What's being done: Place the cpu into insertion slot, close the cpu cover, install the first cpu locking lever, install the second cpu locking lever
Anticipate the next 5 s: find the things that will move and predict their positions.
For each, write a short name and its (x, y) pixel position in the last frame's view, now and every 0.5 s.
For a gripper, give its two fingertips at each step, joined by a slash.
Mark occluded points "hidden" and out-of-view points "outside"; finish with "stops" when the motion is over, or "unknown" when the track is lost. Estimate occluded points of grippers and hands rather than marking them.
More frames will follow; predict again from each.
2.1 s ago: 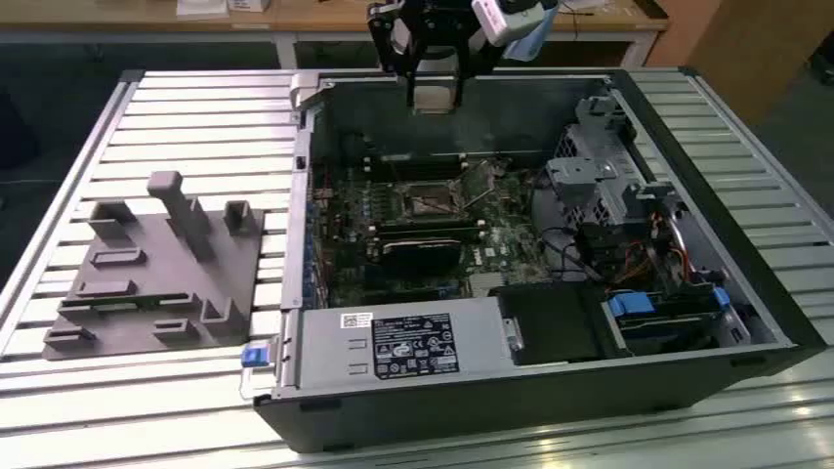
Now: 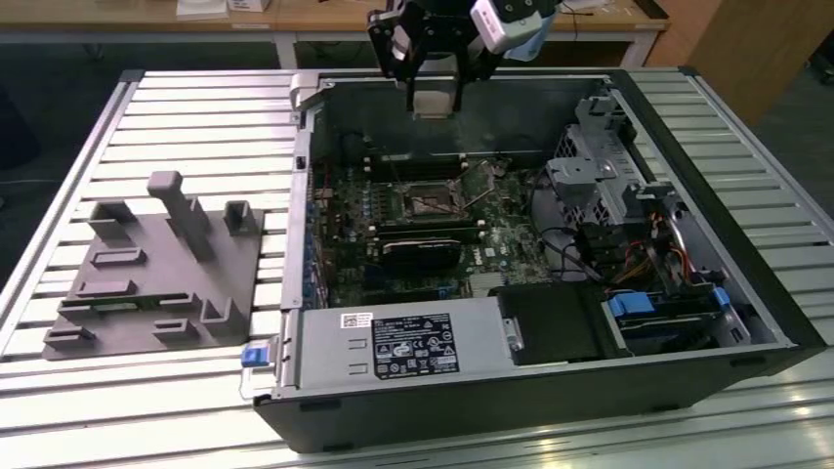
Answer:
silver CPU chip: (433, 104) (433, 106) (433, 108) (433, 110) (433, 112) (433, 113) (432, 117) (431, 121) (431, 125) (431, 129) (430, 134)
gripper: (452, 121)/(413, 121) (451, 122)/(413, 123) (451, 124)/(413, 125) (451, 126)/(413, 127) (451, 128)/(413, 129) (451, 130)/(413, 130) (450, 132)/(413, 133) (450, 136)/(413, 136) (449, 140)/(412, 141) (449, 144)/(412, 145) (448, 149)/(412, 150)

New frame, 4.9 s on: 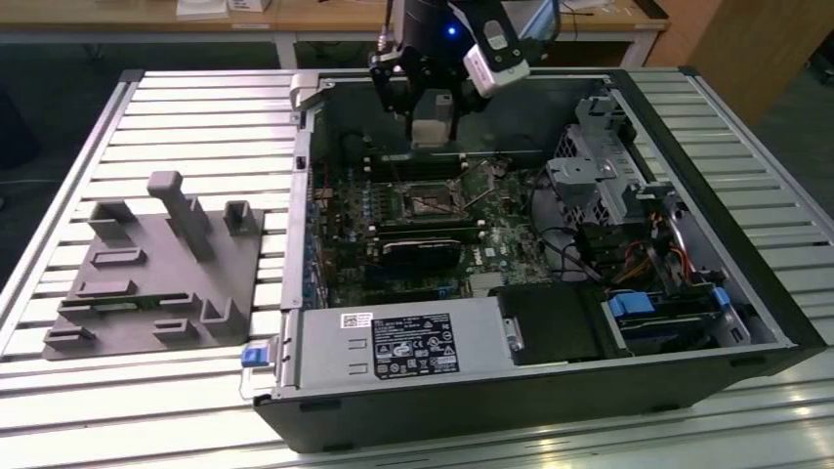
silver CPU chip: (430, 133) (430, 137) (430, 143) (429, 150) (427, 156) (426, 161) (425, 166) (424, 170) (423, 175) stops
gripper: (448, 148)/(412, 149) (448, 152)/(412, 153) (447, 157)/(412, 158) (446, 162)/(411, 163) (445, 168)/(411, 169) (444, 172)/(410, 173) (443, 177)/(409, 178) (442, 181)/(409, 182) (441, 186)/(408, 187) (440, 190)/(408, 191) (440, 193)/(408, 194)

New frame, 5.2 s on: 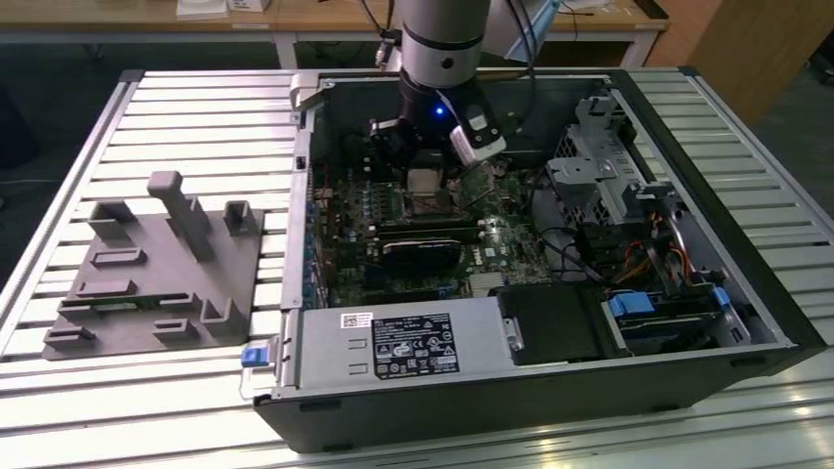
gripper: (440, 193)/(408, 194) (446, 192)/(414, 193) (449, 193)/(418, 194) (449, 193)/(418, 194) (450, 194)/(419, 193) (451, 195)/(419, 192) (452, 197)/(420, 192) stops

